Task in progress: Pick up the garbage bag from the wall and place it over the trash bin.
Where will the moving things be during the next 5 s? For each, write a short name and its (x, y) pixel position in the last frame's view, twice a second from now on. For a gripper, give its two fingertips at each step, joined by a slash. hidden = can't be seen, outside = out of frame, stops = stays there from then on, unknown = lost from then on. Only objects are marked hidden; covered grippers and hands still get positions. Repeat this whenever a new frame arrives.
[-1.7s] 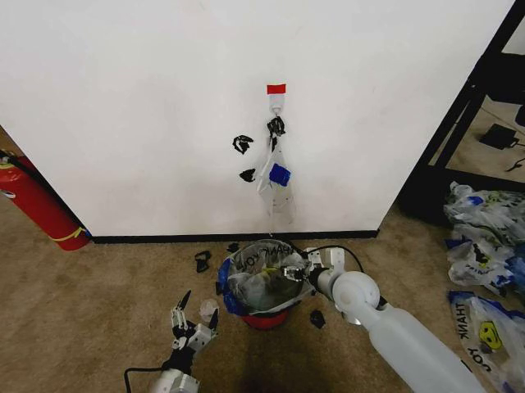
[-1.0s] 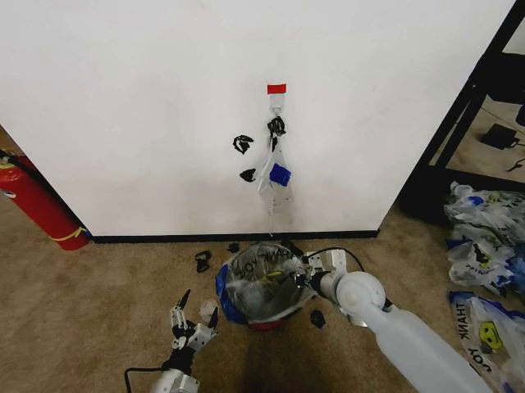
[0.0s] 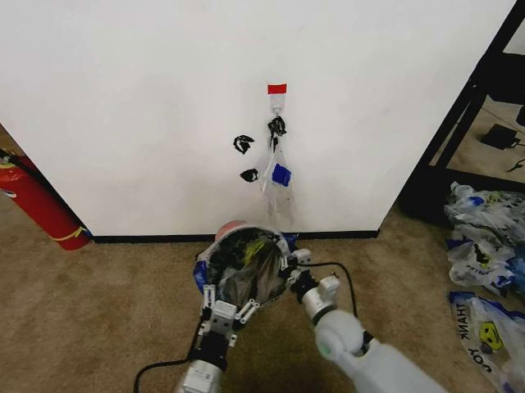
red trash bin with black rim: (247, 264) (236, 276) (225, 288) (219, 293) (221, 290) (223, 287) (227, 280) (240, 269) (253, 263) (255, 264) (255, 268)
clear garbage bag with yellow smiley and blue handles: (244, 267) (233, 281) (222, 296) (216, 304) (218, 301) (220, 299) (225, 291) (237, 274) (249, 264) stops
robot's left gripper: (224, 267)/(253, 277) (235, 281)/(243, 281) (234, 287)/(234, 287) (215, 281)/(216, 281) (206, 271)/(207, 271) (203, 271)/(203, 271) (224, 274)/(224, 274) (247, 285)/(254, 289) (196, 256)/(225, 264) (193, 262)/(225, 270) (195, 262)/(206, 264)
robot's right gripper: (276, 244)/(276, 244) (267, 256)/(267, 256) (257, 265)/(257, 265) (248, 277)/(247, 277) (247, 279)/(247, 279) (251, 276)/(251, 276) (255, 267)/(255, 267) (268, 251)/(268, 251) (286, 250)/(286, 250) stops

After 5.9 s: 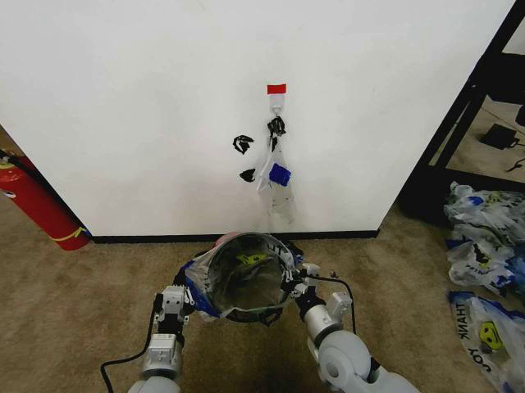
red trash bin with black rim: (250, 277) (247, 269) (244, 261) (250, 255) (258, 248) (261, 246) (260, 246) (256, 245) (250, 245) (249, 251) (244, 256)
clear garbage bag with yellow smiley and blue handles: (244, 275) (243, 267) (242, 260) (246, 255) (252, 248) (255, 246) (253, 246) (250, 246) (245, 247) (243, 252) (239, 257)
robot's left gripper: (182, 270)/(182, 270) (202, 266)/(203, 266) (191, 263)/(192, 263) (185, 260)/(195, 261) (174, 265)/(205, 272) (190, 277)/(222, 287) (205, 275)/(218, 279) (217, 279)/(218, 279) (210, 279)/(210, 279) (196, 281)/(196, 281) (205, 292)/(215, 296)
robot's right gripper: (281, 257)/(281, 257) (280, 252)/(280, 252) (277, 249)/(277, 249) (282, 245)/(282, 245) (289, 243)/(289, 243) (290, 242)/(290, 242) (289, 242)/(289, 242) (287, 241)/(287, 241) (280, 241)/(280, 241) (279, 245)/(279, 245) (282, 242)/(282, 242)

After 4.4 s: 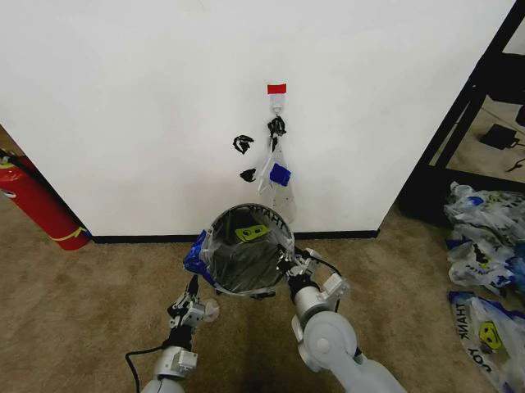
red trash bin with black rim: (250, 250) (245, 255) (240, 260) (235, 264) (236, 263) (229, 266) (219, 270) (224, 272) (243, 277) (259, 281) (256, 280)
clear garbage bag with yellow smiley and blue handles: (244, 251) (240, 256) (237, 262) (233, 268) (234, 267) (227, 271) (218, 278) (223, 278) (242, 280) (256, 280) (253, 278)
robot's left gripper: (195, 278)/(195, 278) (205, 290)/(210, 293) (186, 269)/(212, 272) (247, 277)/(249, 277) (237, 278)/(237, 278) (236, 262)/(237, 262) (217, 246)/(217, 246) (224, 253)/(224, 253) (226, 252)/(226, 252) (209, 239)/(209, 239) (207, 247)/(208, 247)
robot's right gripper: (280, 245)/(280, 245) (281, 241)/(281, 241) (284, 250)/(283, 250) (269, 253)/(269, 253) (271, 250)/(271, 250) (264, 251)/(264, 251) (255, 259)/(255, 259) (256, 259)/(256, 259) (270, 263)/(270, 263) (295, 279)/(295, 279) (289, 279)/(288, 278)

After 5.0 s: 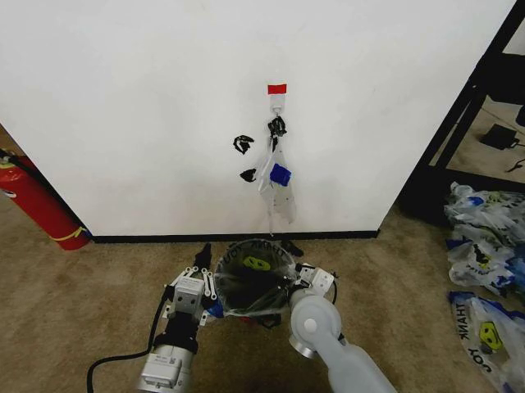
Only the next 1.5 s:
robot's left gripper: (207, 247)/(208, 247) (209, 251)/(209, 251) (184, 232)/(193, 232) (142, 232)/(173, 232)
robot's right gripper: (289, 279)/(288, 278) (298, 282)/(282, 273) (323, 219)/(287, 228) (360, 213)/(319, 221)

